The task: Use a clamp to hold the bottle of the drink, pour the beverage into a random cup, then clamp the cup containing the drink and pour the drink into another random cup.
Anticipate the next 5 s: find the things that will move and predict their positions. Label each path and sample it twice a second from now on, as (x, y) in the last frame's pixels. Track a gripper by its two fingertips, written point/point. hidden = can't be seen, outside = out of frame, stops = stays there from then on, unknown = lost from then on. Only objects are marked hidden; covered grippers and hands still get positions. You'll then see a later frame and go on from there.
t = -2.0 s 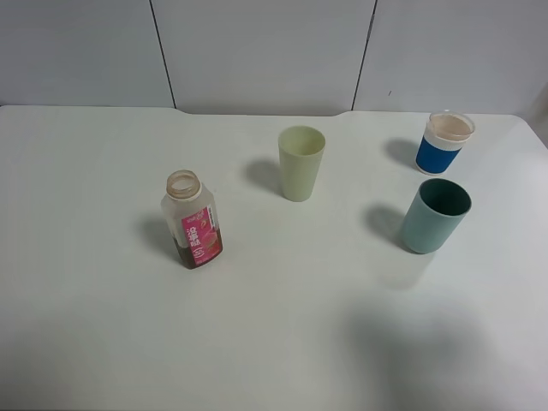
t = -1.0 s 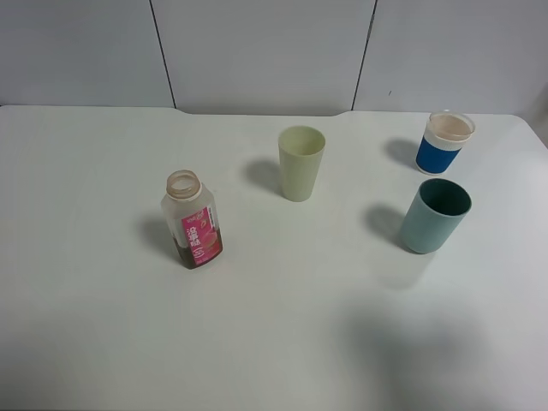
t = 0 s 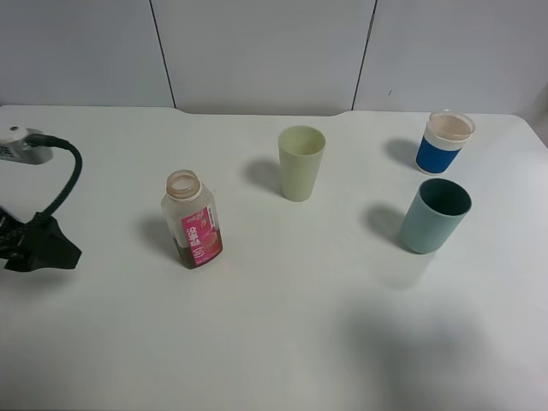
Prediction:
clear drink bottle with pink label: (193, 222) (193, 222) (193, 222) (193, 222) (193, 222) (193, 222) (193, 222) (195, 221) (185, 205) (134, 140) (124, 104)
left gripper: (81, 252)/(47, 217) (141, 263)/(96, 229) (174, 264)/(114, 227) (195, 269)/(140, 226) (208, 269)/(154, 229) (219, 253)/(162, 216) (230, 236)/(170, 203) (224, 235)/(178, 211) (210, 219)/(171, 201) (165, 155)/(124, 144) (157, 122)/(116, 116)

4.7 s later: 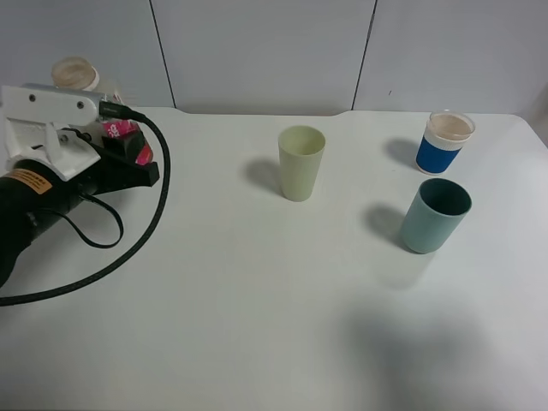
clear drink bottle with pink label: (108, 118) (133, 97) (158, 83) (180, 93) (215, 96) (262, 93) (301, 99) (335, 104) (369, 110) (386, 115) (398, 121)
left gripper: (143, 135)/(101, 130) (164, 115)/(124, 109) (185, 101)/(146, 92) (201, 108)/(167, 92) (236, 116)/(200, 90) (277, 119)/(247, 85) (309, 123)/(282, 76) (338, 126)/(311, 63) (367, 128)/(341, 51) (381, 129)/(362, 47) (388, 132)/(379, 53)

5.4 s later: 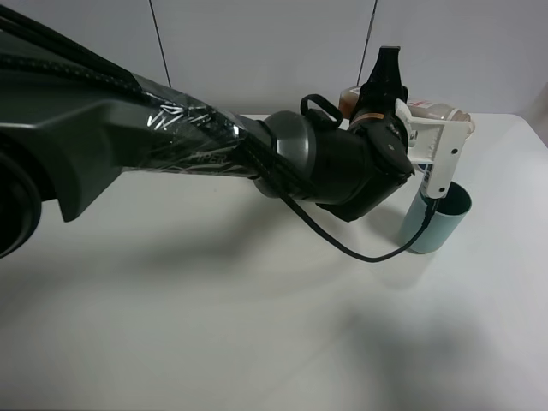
clear drink bottle with pink label: (404, 113) (410, 105) (413, 99) (413, 94) (414, 92) (415, 89) (416, 85) (416, 82) (413, 78) (415, 73) (417, 67)
left gripper: (390, 127)/(391, 47) (396, 120)/(404, 40) (399, 115)/(412, 35) (400, 110)/(417, 30) (401, 108)/(420, 28) (402, 105)/(424, 25) (403, 101)/(428, 20) (403, 97)/(429, 16) (400, 94)/(426, 13) (402, 89)/(431, 8) (404, 84)/(439, 3)

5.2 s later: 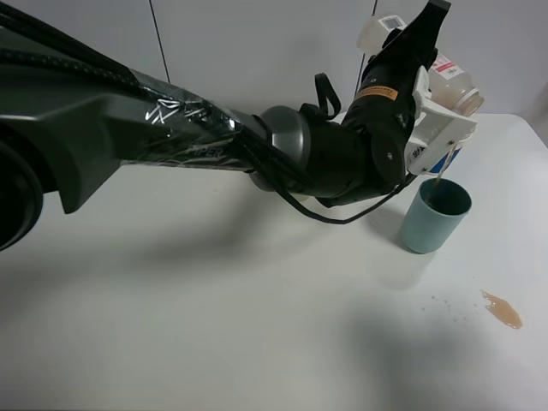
clear drink bottle with pink label: (418, 65) (431, 59) (443, 59) (458, 36) hidden (188, 55) (144, 116) (129, 140) (139, 162) (148, 176) (152, 186)
left gripper: (404, 82)/(442, 2) (417, 76)/(463, 0) (427, 75)/(464, 0) (432, 51)/(432, 0) outside (226, 76)/(178, 64) (170, 141)/(130, 127) (160, 158)/(121, 146) (167, 176)/(129, 164) (173, 191)/(135, 176) (178, 200)/(139, 185)

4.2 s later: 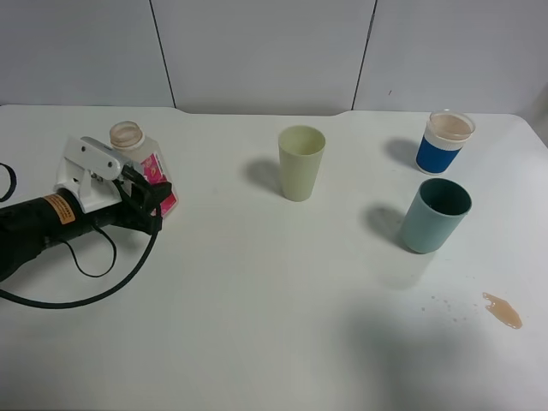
clear drink bottle with pink label: (146, 171) (150, 181) (154, 191) (156, 194) stops
left gripper: (171, 186)/(133, 172) (175, 195)/(137, 181) (180, 204)/(141, 189) (188, 212)/(136, 184) (197, 219)/(128, 175) (162, 207)/(99, 171) (112, 163)/(43, 149) (65, 78)/(5, 83) outside outside outside

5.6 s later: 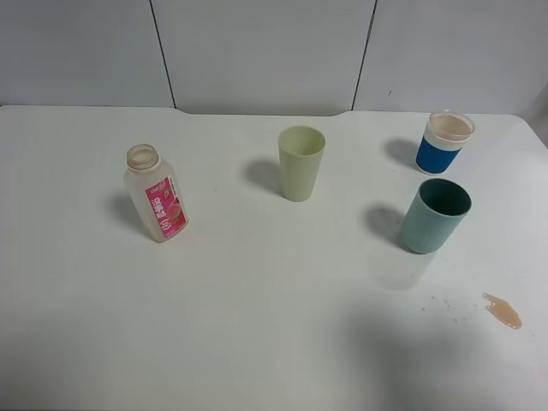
right gripper: outside outside outside outside outside outside outside outside (466, 143)/(467, 134) (440, 178)/(442, 170) (435, 220)/(437, 212)

